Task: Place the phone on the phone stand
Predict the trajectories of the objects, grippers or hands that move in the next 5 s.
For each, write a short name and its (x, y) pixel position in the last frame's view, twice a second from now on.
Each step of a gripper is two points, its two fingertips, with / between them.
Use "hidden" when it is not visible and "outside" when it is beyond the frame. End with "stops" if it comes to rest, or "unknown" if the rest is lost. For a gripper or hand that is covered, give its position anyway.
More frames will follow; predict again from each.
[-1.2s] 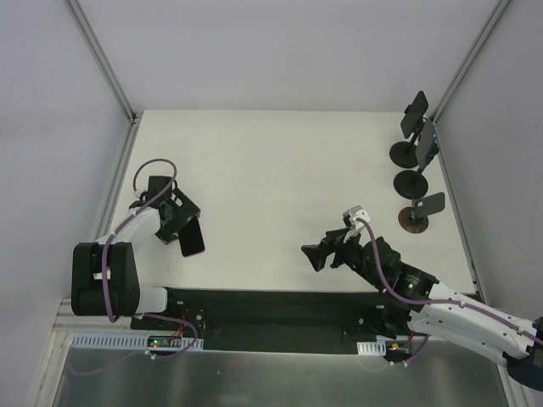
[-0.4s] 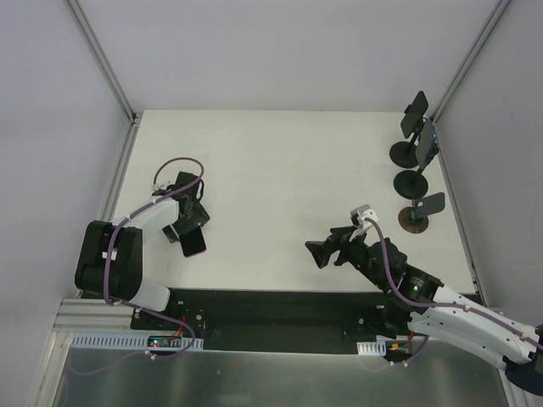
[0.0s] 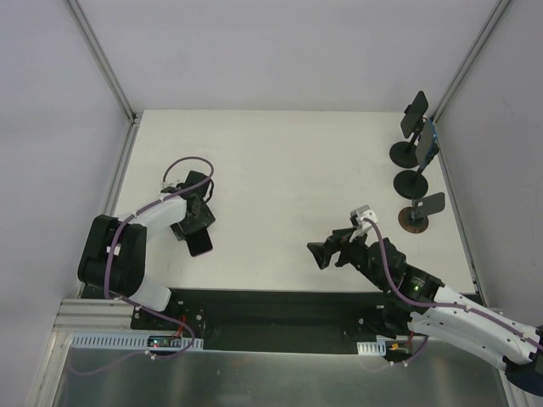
black phone: (196, 236) (202, 233) (206, 236) (223, 240) (240, 245) (238, 248) (243, 249) (272, 240) (376, 211) (433, 205) (433, 204)
phone stand with round brown base: (420, 214) (420, 214) (420, 214) (420, 214) (420, 214) (420, 214) (420, 214) (420, 214) (420, 214) (431, 222) (430, 226)
robot's left gripper: (186, 237)/(206, 226) (192, 237)/(215, 224) (198, 237)/(217, 228) (213, 239)/(233, 234) (231, 241)/(250, 246) (230, 242)/(247, 249) (233, 244)/(250, 252) (236, 245)/(254, 254) (255, 176)/(276, 185) (238, 174)/(258, 178) (240, 173)/(259, 179)
robot's right gripper: (309, 244)/(333, 232) (313, 240)/(338, 230) (320, 239)/(347, 230) (312, 244)/(336, 241) (269, 229)/(283, 230) (245, 240)/(250, 240) (241, 238)/(250, 238) (254, 235)/(255, 235) (386, 193)/(388, 193) (446, 201)/(448, 202) (441, 193)/(443, 194)

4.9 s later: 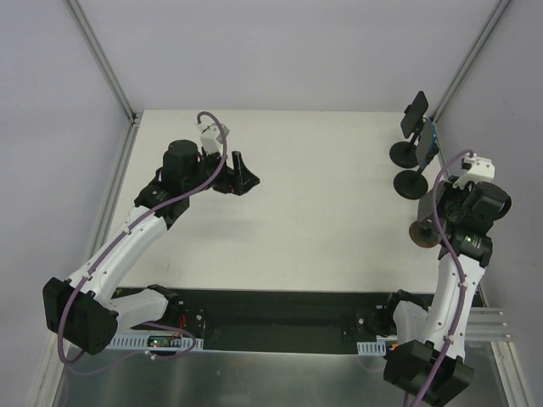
black phone: (432, 203) (440, 216) (442, 221) (434, 226) (420, 226) (416, 217) (421, 205) (420, 202) (421, 201) stops
phone stand with round brown base: (430, 226) (430, 226) (430, 226) (424, 221) (413, 214) stops
robot's left gripper: (240, 173)/(259, 179) (241, 175)/(260, 180) (243, 178)/(261, 182) (244, 179)/(262, 183) (244, 179)/(263, 183) (245, 180)/(263, 184) (245, 180)/(264, 184) (249, 181)/(268, 187) stops
robot's right gripper: (440, 193)/(443, 194) (474, 206)/(476, 207) (461, 224)/(463, 224) (446, 222)/(448, 223) (430, 219)/(432, 220) (427, 212)/(429, 213) (433, 196)/(435, 196) (430, 192)/(432, 192) (431, 192)/(433, 192) (430, 192)/(439, 192) (432, 194)/(454, 196)

